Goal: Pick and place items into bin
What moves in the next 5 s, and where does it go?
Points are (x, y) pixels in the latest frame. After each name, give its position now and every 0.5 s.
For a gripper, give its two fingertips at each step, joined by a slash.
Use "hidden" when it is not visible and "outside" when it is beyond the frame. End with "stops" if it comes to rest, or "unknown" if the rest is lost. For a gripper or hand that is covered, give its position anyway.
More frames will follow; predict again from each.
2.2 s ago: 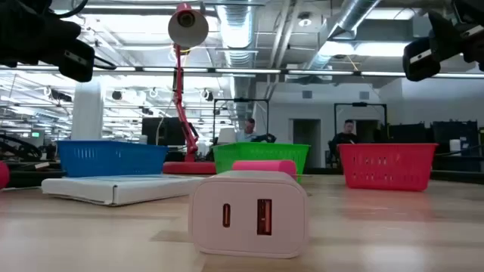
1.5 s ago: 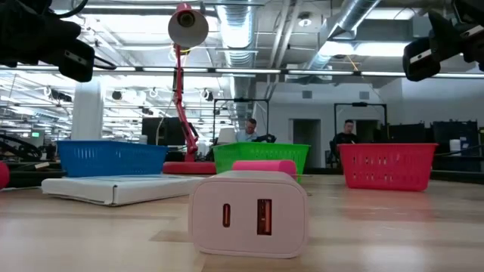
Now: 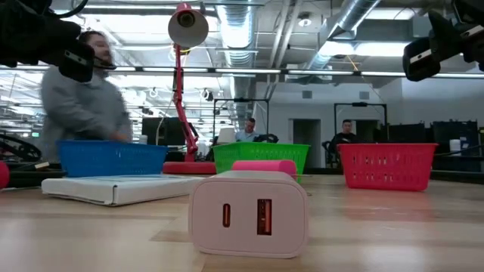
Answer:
black cable bundle with red strap: (6, 175) (6, 175) (6, 175) (6, 175) (6, 175) (6, 175) (6, 175) (6, 176) (5, 178) (16, 167) (71, 119)
robot's left gripper: (76, 30)/(76, 30) (86, 29)/(86, 29) (88, 20)/(87, 20) (100, 24)/(92, 8) (23, 116)/(14, 104) (20, 153)/(16, 144) (8, 167)/(5, 160) (21, 169)/(15, 160) (8, 186)/(5, 178) (6, 187)/(4, 177) (32, 185)/(33, 182)
robot's right gripper: outside/(433, 11) outside/(433, 11) outside/(433, 11) outside/(430, 12) outside outside outside/(433, 2) outside outside/(437, 3) outside/(436, 8) outside/(431, 9)

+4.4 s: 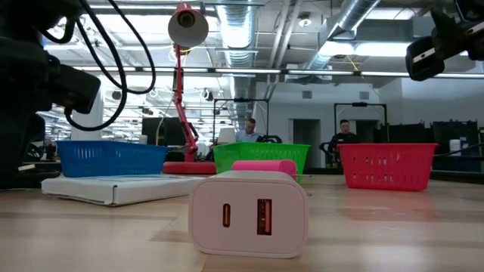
black cable bundle with red strap: (5, 177) (60, 129) (115, 80) (172, 72) (233, 123) (253, 130) (266, 128) (268, 147) (268, 157) hidden hidden
green plastic basket: (261, 162) (261, 162) (261, 162) (264, 162) (270, 162) (281, 164) (282, 164) (277, 164) stops
robot's left gripper: (8, 185)/(5, 173) (13, 191)/(13, 187) (82, 137)/(81, 132) (217, 51)/(218, 47) (261, 121)/(260, 120) (263, 112)/(260, 115) (280, 124)/(274, 129) (278, 153)/(268, 160) (278, 147)/(263, 158) (275, 70)/(267, 79) (231, 3)/(229, 3)
robot's right gripper: outside/(436, 8) outside/(435, 8) (434, 6)/(415, 20) (434, 4)/(415, 19) (434, 6)/(415, 20) (434, 12)/(414, 26) (434, 13)/(414, 27) (434, 15)/(415, 29) (434, 14)/(414, 28) outside (399, 1)/(393, 28)

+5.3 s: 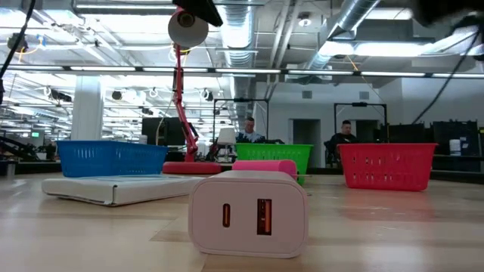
pink coiled cable: hidden hidden hidden hidden (435, 82) (348, 96) (279, 117) (268, 125) hidden hidden hidden
robot's left gripper: (221, 24)/(218, 25) (228, 35)/(225, 38) (230, 32)/(228, 35) (230, 32)/(227, 36) (230, 32)/(228, 35) (232, 21)/(231, 23) (230, 14)/(229, 17) (221, 24)/(219, 27) (215, 18)/(212, 21) (170, 43)/(163, 38) (224, 51)/(204, 44)
robot's right gripper: outside outside outside outside outside (323, 105)/(323, 105) (283, 141)/(284, 141) (274, 122)/(277, 125) (275, 91)/(277, 96) outside/(294, 5) (298, 7)/(298, 15)

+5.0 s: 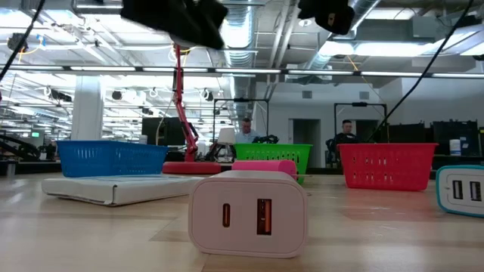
hot pink wall charger: (264, 177) (264, 177) (264, 177) (264, 177) (264, 177) (254, 160) (198, 79) (150, 74) (129, 125) hidden hidden
robot's left gripper: (224, 51)/(204, 44) (262, 115)/(231, 108) (271, 139)/(230, 135) (283, 161)/(249, 160) (291, 184)/(260, 184) (278, 189)/(262, 189) (211, 79)/(199, 67) (145, 70)/(146, 69) (122, 131)/(122, 132) (118, 156)/(119, 159) (128, 155)/(121, 158)

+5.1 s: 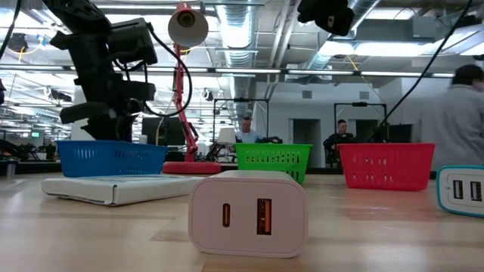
robot's left gripper: (130, 154)/(122, 158) (137, 153)/(130, 156) (137, 150)/(131, 156) (185, 81)/(181, 71) outside (194, 12)/(173, 1) (187, 24)/(166, 15) (188, 26)/(168, 17) (187, 30)/(169, 21) stops
robot's right gripper: (298, 11)/(298, 19) (298, 11)/(298, 19) (298, 11)/(298, 18) (300, 18)/(299, 27) (396, 4)/(385, 21) (466, 36)/(449, 56) outside outside/(445, 150) outside/(442, 167) outside/(442, 165) outside/(437, 180)

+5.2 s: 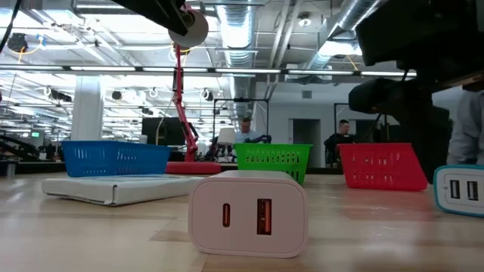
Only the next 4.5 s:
white and teal USB charger: (466, 190) (332, 136) (199, 81) (148, 81) (138, 102) (139, 129) hidden hidden hidden hidden
robot's left gripper: (186, 33)/(169, 24) (189, 32)/(175, 27) outside/(178, 4) outside (142, 7)/(148, 19) (132, 16)/(138, 28) (133, 25)/(139, 34) (132, 26)/(139, 35) (134, 42)/(136, 45) (169, 15)/outside
robot's right gripper: outside/(443, 188) (455, 196)/(417, 193) (192, 77)/(193, 76) (146, 75)/(153, 76) (120, 121)/(130, 120) (129, 131)/(139, 130) (129, 132)/(138, 132) (131, 135)/(144, 136) (145, 88)/(155, 94) outside/(283, 9)

